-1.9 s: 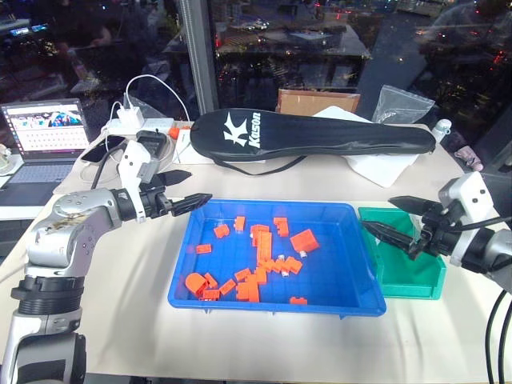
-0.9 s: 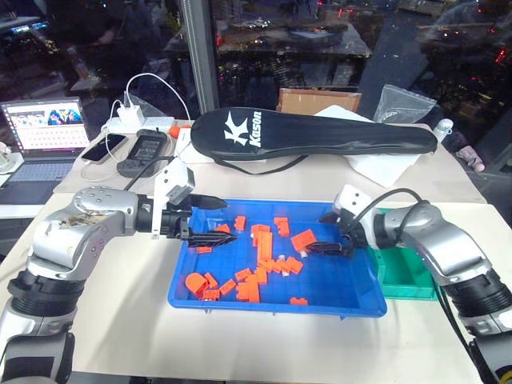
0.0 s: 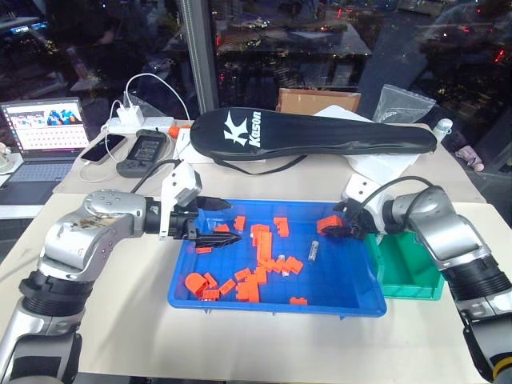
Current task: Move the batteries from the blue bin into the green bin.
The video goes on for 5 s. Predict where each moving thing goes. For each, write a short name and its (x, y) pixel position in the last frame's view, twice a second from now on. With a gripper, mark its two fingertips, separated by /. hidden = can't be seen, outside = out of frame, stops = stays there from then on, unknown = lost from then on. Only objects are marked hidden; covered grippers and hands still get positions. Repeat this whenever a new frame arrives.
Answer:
silver battery: (314, 250) (314, 250) (314, 250) (359, 247) (404, 244) (400, 260) (397, 264) hidden hidden hidden (397, 264)
small orange brick: (293, 265) (293, 265) (293, 265) (293, 265) (293, 265) (293, 265) (293, 265) (293, 265) (294, 265) (294, 270) (284, 275)
left gripper: (232, 206)/(242, 238) (232, 206)/(242, 237) (233, 207)/(242, 239) (242, 205)/(250, 237) (251, 202)/(258, 234) (251, 207)/(258, 238) (248, 211)/(256, 243) (247, 211)/(255, 243) (245, 213)/(251, 246) stops
right gripper: (332, 209)/(321, 231) (315, 234)/(308, 265) (315, 238)/(308, 260) (360, 234)/(351, 257) (404, 230)/(395, 255) (374, 201)/(366, 235) (312, 222)/(301, 254) (287, 245)/(277, 273) (288, 251)/(280, 273) (289, 254)/(283, 267) (312, 235)/(306, 248)

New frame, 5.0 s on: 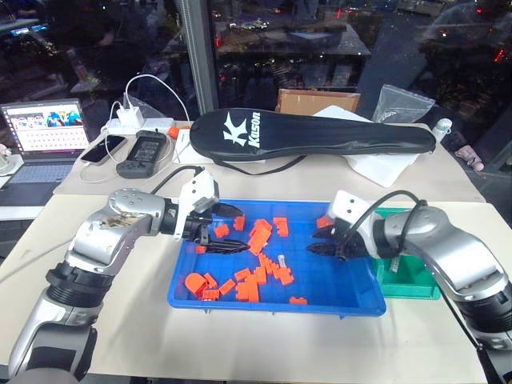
silver battery: (284, 266) (284, 266) (284, 265) (286, 264) (290, 264) (292, 263) (299, 253) (332, 222) (386, 238) hidden hidden
small orange brick: (265, 262) (266, 261) (268, 260) (272, 255) stops
left gripper: (244, 214)/(250, 247) (243, 214)/(249, 247) (242, 214)/(248, 247) (241, 214)/(248, 246) (241, 213)/(248, 245) (242, 213)/(249, 245) (240, 210)/(246, 243) (241, 202)/(245, 236) (241, 191)/(246, 222) (220, 198)/(226, 229) (211, 199)/(219, 231)
right gripper: (312, 235)/(306, 248) (298, 240)/(288, 259) (289, 242)/(278, 268) (289, 246)/(280, 266) (289, 252)/(283, 263) (290, 253)/(285, 262) (301, 248)/(295, 255) (337, 221)/(332, 228) (405, 223)/(393, 234) (312, 215)/(298, 238) (264, 219)/(252, 241)

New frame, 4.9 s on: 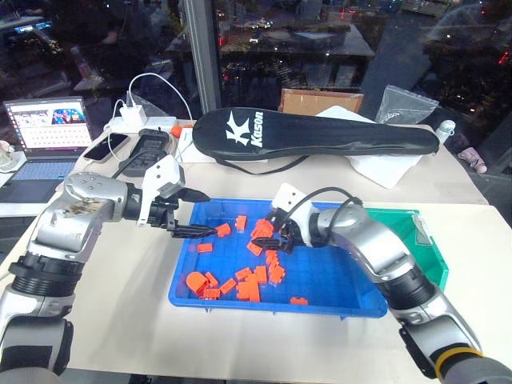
silver battery: hidden hidden hidden hidden (248, 241) (248, 240) (249, 238) (249, 236) (247, 238) (249, 237) (295, 211)
long orange brick: (260, 241) (254, 243) (253, 244) (254, 244) (253, 244) (255, 244) (279, 235) (298, 238) (294, 257) stops
stepped orange block: (262, 230) (253, 231) (249, 232) (249, 233) (249, 233) (249, 233) (252, 227) (256, 222) (256, 222) hidden hidden
left gripper: (210, 198)/(218, 231) (212, 200)/(219, 232) (212, 199)/(220, 231) (213, 199)/(220, 232) (213, 200)/(220, 233) (214, 201)/(221, 234) (216, 201)/(222, 234) (218, 200)/(224, 233) (218, 199)/(224, 231) (210, 203)/(216, 235) (221, 198)/(227, 230)
right gripper: (265, 218)/(251, 242) (263, 227)/(256, 238) (248, 230)/(244, 235) (248, 223)/(233, 235) (249, 221)/(238, 230) (255, 231)/(242, 236) (285, 229)/(267, 236) (309, 220)/(290, 233) (276, 206)/(256, 226) (241, 233)/(235, 246) (291, 209)/(285, 219)

